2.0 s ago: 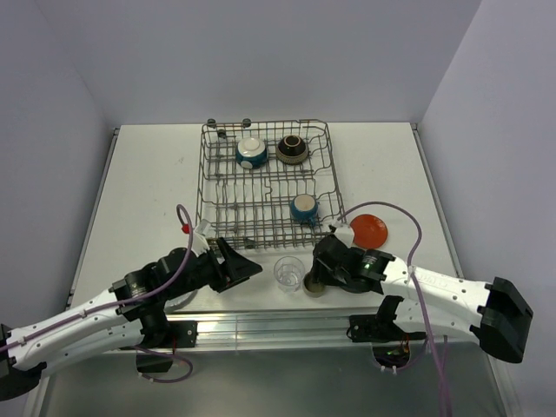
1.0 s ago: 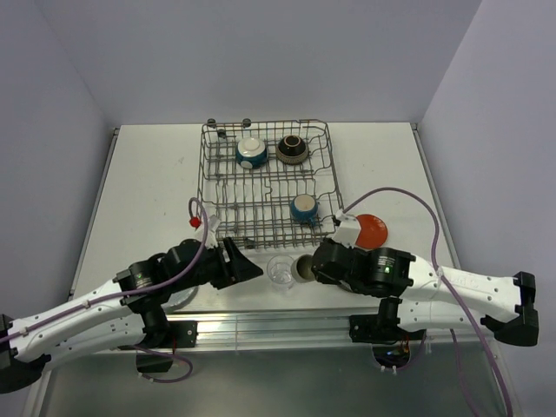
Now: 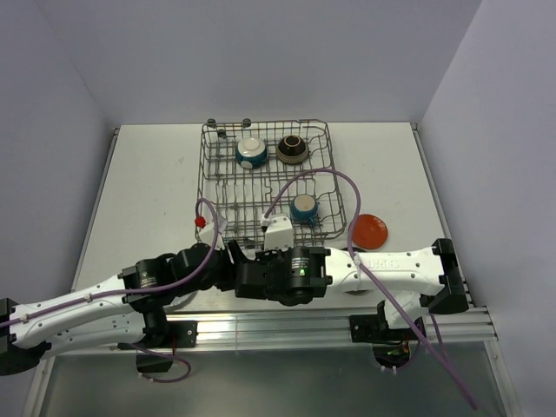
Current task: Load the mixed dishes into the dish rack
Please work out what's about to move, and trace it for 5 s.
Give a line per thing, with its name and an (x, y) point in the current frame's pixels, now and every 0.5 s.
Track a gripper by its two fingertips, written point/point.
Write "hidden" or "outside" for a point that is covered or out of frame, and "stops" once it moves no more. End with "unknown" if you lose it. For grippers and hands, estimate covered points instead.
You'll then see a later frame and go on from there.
beige mug: hidden hidden (260, 280) (264, 290) (262, 268) (265, 201) (274, 207) (282, 223) (280, 227) stops
robot's left gripper: (252, 275)/(263, 272) (250, 279)/(256, 278) (262, 279)/(262, 279) (270, 289)/(270, 289) (255, 280)/(260, 271) (212, 265)/(228, 252) (222, 266)/(244, 258) (243, 275)/(267, 271) (255, 279)/(278, 276) (271, 278)/(272, 278) (263, 270)/(263, 270)
robot's right gripper: (274, 270)/(276, 270) (251, 277)/(279, 269) (266, 276)/(287, 266) (262, 275)/(268, 269) (267, 267)/(270, 265) (267, 187)/(271, 186) (278, 189)/(281, 188) (280, 212)/(283, 211) (270, 214)/(286, 211) (281, 201)/(300, 199) (291, 253)/(306, 249)

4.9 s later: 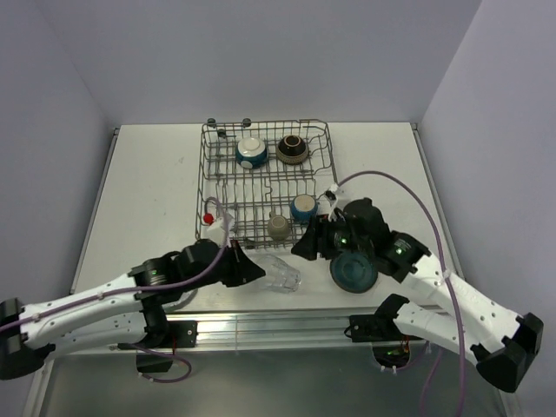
clear drinking glass: (280, 274) (278, 281) (276, 278) (266, 276) (263, 273) (258, 268) (251, 262) (241, 237) (235, 190) (242, 213) (247, 221)
robot's left gripper: (263, 271)/(263, 271) (266, 276)/(266, 276) (269, 273)/(269, 273) (259, 273)/(259, 273) (257, 269)/(257, 269) (255, 268)/(255, 268) (252, 266)/(252, 266) (200, 257)/(213, 241) (185, 254)/(206, 240) (186, 255)/(208, 242) (193, 257)/(217, 246)
robot's right gripper: (292, 250)/(307, 247) (293, 271)/(295, 256) (286, 298)/(280, 278) (289, 285)/(283, 266) (273, 287)/(269, 270) (270, 284)/(267, 265) (257, 275)/(258, 258) (234, 227)/(250, 218) (223, 190)/(247, 186) (234, 212)/(256, 205) (237, 223)/(258, 215)

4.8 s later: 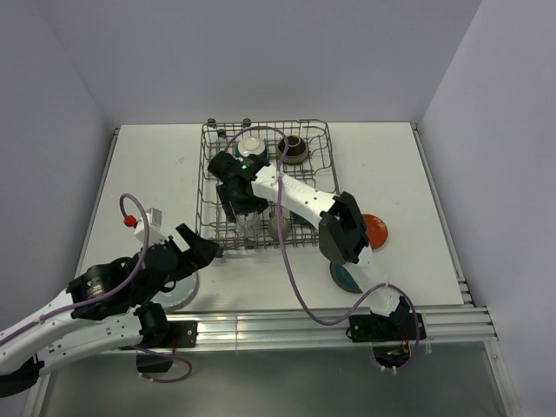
dark teal plate: (354, 269) (354, 269) (354, 269) (354, 270) (358, 272) (362, 275) (349, 280) (302, 292) (296, 284) (285, 282) (290, 238)
robot's left gripper: (192, 257)/(217, 245) (194, 260)/(220, 248) (228, 263)/(252, 257) (293, 280)/(314, 278) (323, 284)/(346, 281) (336, 279)/(342, 278) (326, 279)/(326, 279) (280, 285)/(280, 285) (270, 277)/(270, 277) (258, 276)/(259, 276) (212, 252)/(240, 242)
robot's right gripper: (237, 220)/(258, 212) (234, 221)/(258, 212) (251, 203)/(283, 196) (325, 217)/(356, 223) (350, 226)/(380, 236) (367, 230)/(397, 242) (379, 231)/(408, 244) (337, 254)/(366, 260) (306, 273)/(326, 272) (302, 271)/(302, 271) (304, 195)/(307, 195)

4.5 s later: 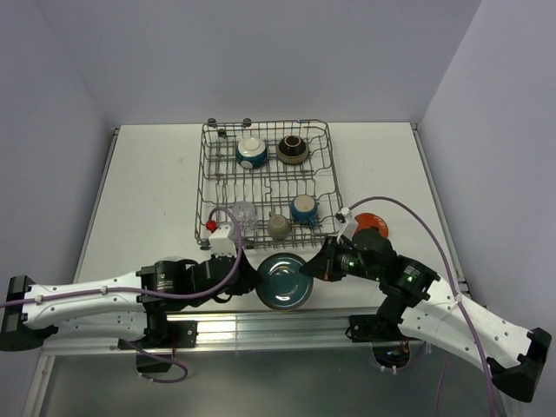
dark teal plate: (284, 281) (291, 234) (297, 187) (300, 160) (296, 165) (293, 170) (294, 175) stops
robot's left gripper: (255, 275)/(261, 275) (211, 253)/(238, 242) (215, 257)/(244, 251) (222, 257)/(251, 252) (222, 253)/(250, 248) (221, 254)/(248, 249) (220, 256)/(247, 252) (219, 261)/(245, 256) (226, 265)/(251, 260) stops
robot's right gripper: (301, 269)/(302, 269) (305, 188)/(307, 188) (307, 161)/(309, 161) (309, 146)/(311, 146) (301, 151)/(303, 151) (297, 159)/(299, 158) (295, 167)/(301, 165) (294, 171)/(323, 169) (353, 226)/(380, 241) (358, 244)/(373, 265) (364, 236)/(369, 257)

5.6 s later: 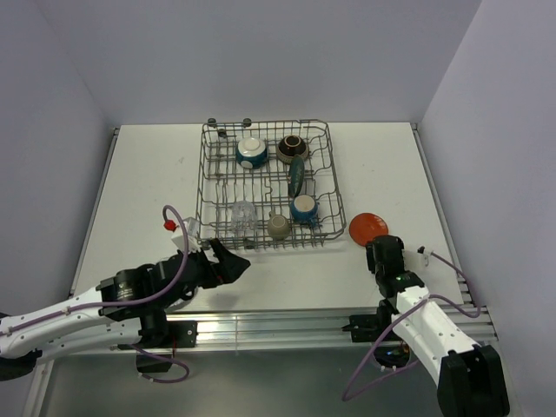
orange saucer: (368, 230) (366, 226) (377, 208) (342, 150) (288, 140) hidden hidden hidden (276, 182) hidden (276, 182)
robot's left gripper: (225, 265)/(248, 261) (220, 268)/(243, 263) (221, 269)/(244, 264) (216, 260)/(241, 255) (199, 253)/(224, 247) (193, 254)/(218, 247) (193, 254)/(218, 248) (194, 255)/(219, 249) (193, 257)/(218, 250) (180, 247)/(209, 239) (201, 214)/(234, 212)
robot's right gripper: (370, 244)/(371, 253) (373, 241)/(373, 241) (386, 222)/(386, 222) (361, 159)/(361, 159) (292, 138)/(292, 138) (274, 156)/(274, 156) (278, 164)/(278, 164) (276, 171)/(276, 171) (267, 183)/(285, 179) (256, 200)/(282, 199) (231, 261)/(255, 259)

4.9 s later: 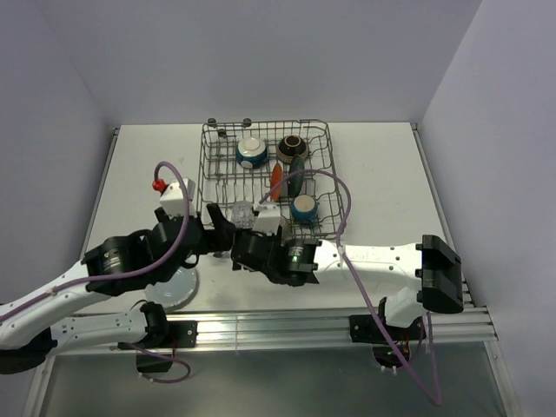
pale blue plate: (171, 283) (171, 283) (171, 283) (168, 280) (165, 280) (161, 279) (154, 279) (170, 217) (229, 161) hidden hidden
robot's left gripper: (199, 226)/(232, 224) (182, 199)/(214, 194) (170, 215)/(200, 212) (170, 219)/(199, 216) (167, 222)/(196, 219) (166, 222)/(195, 218) (153, 198)/(183, 192) (145, 174)/(179, 166) (143, 176)/(176, 168) (160, 183)/(194, 177) (169, 187)/(202, 182)
robot's right gripper: (234, 253)/(259, 251) (189, 285)/(210, 281) (177, 293)/(190, 293) (178, 289)/(190, 292) (179, 288)/(184, 289) (179, 288)/(179, 288) (172, 285)/(172, 285) (185, 228)/(185, 228) (240, 173)/(240, 173) (252, 163)/(252, 163) (262, 176)/(262, 176)

